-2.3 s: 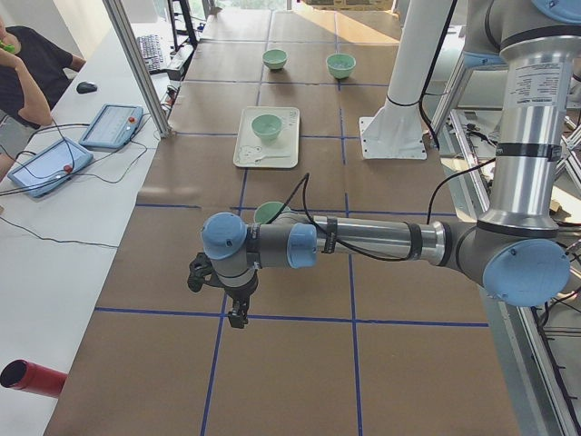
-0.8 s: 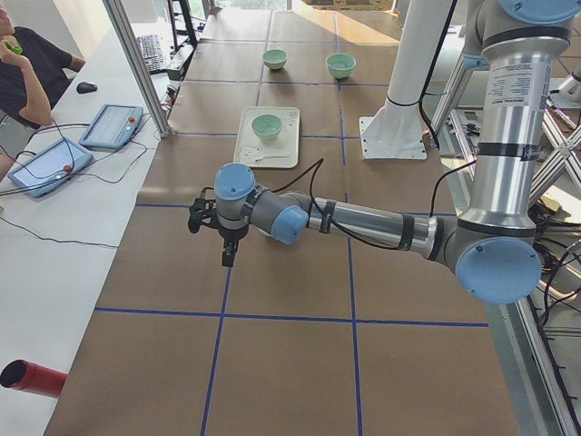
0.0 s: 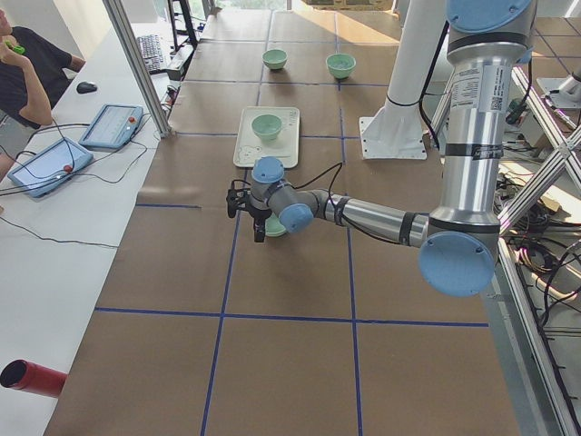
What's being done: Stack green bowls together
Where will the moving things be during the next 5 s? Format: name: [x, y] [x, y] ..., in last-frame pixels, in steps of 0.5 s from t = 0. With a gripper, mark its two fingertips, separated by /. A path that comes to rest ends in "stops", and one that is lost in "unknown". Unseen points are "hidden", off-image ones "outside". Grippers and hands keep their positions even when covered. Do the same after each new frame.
green bowl: [272, 219] [272, 219] [272, 219] [272, 214] [267, 201] [243, 163] [242, 134] [251, 125] [257, 121] [262, 120] [265, 120]
robot's left gripper: [257, 240]/[257, 217] [271, 242]/[270, 222] [277, 245]/[276, 231] [277, 236]/[277, 234] [273, 221]/[273, 219] [250, 178]/[249, 177] [249, 146]/[249, 145] [260, 134]/[259, 133] [268, 132]/[267, 131] [272, 132]/[271, 131] [274, 128]/[273, 127]
robot's right gripper: [287, 0]/outside [287, 0]/outside [287, 0]/outside [287, 0]/outside [284, 8]/[284, 2] [274, 25]/[275, 18] [273, 44]/[274, 38] [279, 56]/[279, 49] [280, 59]/[280, 55] [277, 56]/[277, 56] [273, 49]/[273, 48]

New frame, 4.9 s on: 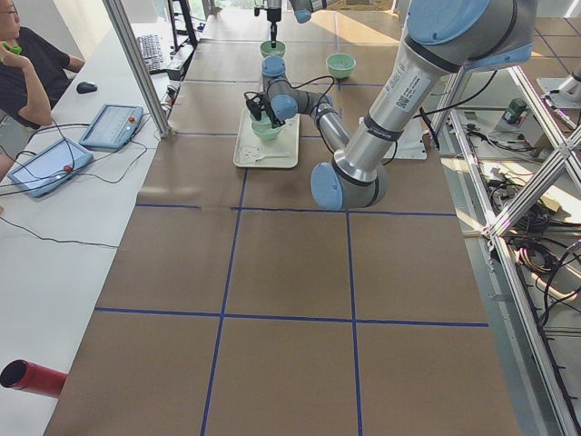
green bowl: [272, 50] [271, 48] [269, 46] [263, 46] [263, 56] [268, 76] [268, 91] [266, 101] [264, 112] [265, 117] [266, 119]
robot's left gripper: [274, 129]/[274, 128] [272, 128]/[271, 128] [269, 131]/[263, 121] [266, 136]/[258, 119] [254, 143]/[251, 126] [239, 156]/[240, 138] [228, 174]/[232, 156] [221, 199]/[229, 180] [217, 213]/[227, 192] [217, 214]/[226, 194] [219, 220]/[228, 199]
robot's right gripper: [274, 50]/[274, 49] [272, 47]/[272, 47] [271, 46]/[271, 46] [265, 45]/[265, 44] [262, 53]/[262, 53] [269, 77]/[269, 77] [271, 92]/[271, 92] [267, 102]/[268, 102] [267, 109]/[267, 109] [267, 112]/[269, 106] [258, 95]/[262, 86]

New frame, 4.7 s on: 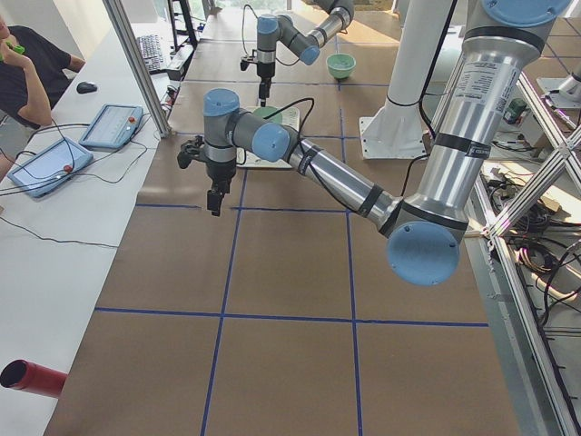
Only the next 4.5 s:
robot's left gripper: [216, 215]/[226, 194] [221, 233]/[231, 210] [235, 289]/[246, 259] [250, 313]/[259, 282] stops
robot's right gripper: [262, 107]/[266, 98] [261, 79]/[262, 71] [271, 46]/[268, 38] [283, 23]/[279, 16] [289, 12]/[286, 5] [292, 10]/[290, 4] stops

